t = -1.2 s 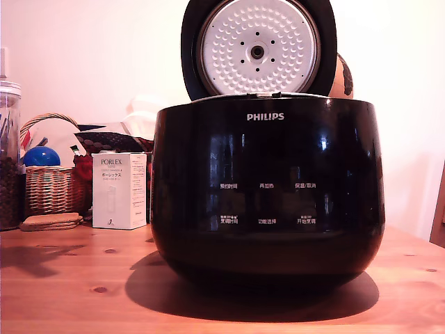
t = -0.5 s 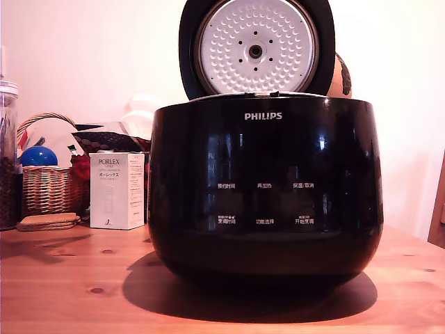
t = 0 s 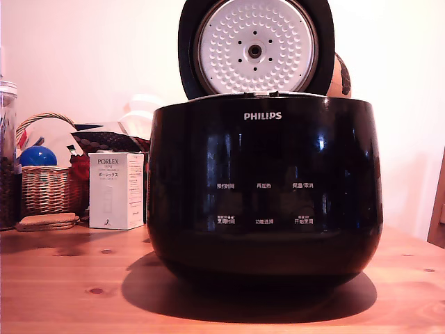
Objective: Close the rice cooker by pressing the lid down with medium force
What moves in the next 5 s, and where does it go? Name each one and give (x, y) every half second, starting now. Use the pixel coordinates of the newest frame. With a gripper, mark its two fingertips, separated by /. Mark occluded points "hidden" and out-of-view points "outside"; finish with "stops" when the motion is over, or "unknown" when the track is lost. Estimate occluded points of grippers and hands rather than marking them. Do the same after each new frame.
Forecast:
black rice cooker lid: (258, 47) (258, 47) (258, 47) (260, 47) (261, 47) (263, 48) (264, 51) (265, 52) (265, 55) (266, 61) (267, 68)
black robot gripper: outside outside (235, 25)/(232, 28) (237, 19)/(235, 22) (240, 13)/(237, 16) (242, 10)/(239, 14) (243, 19)/(240, 23) (246, 21)/(243, 25) (253, 20)/(250, 24) (259, 30)/(256, 32) (263, 36)/(260, 39)

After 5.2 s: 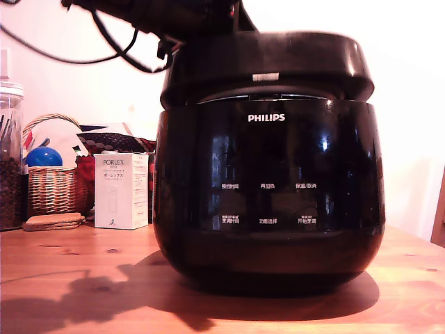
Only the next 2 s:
black rice cooker lid: (267, 71) (267, 75) (268, 79) stops
black robot gripper: (264, 39)/(261, 41) (264, 46)/(261, 48) (264, 51)/(262, 52) (262, 49)/(260, 52) (260, 45)/(259, 48)

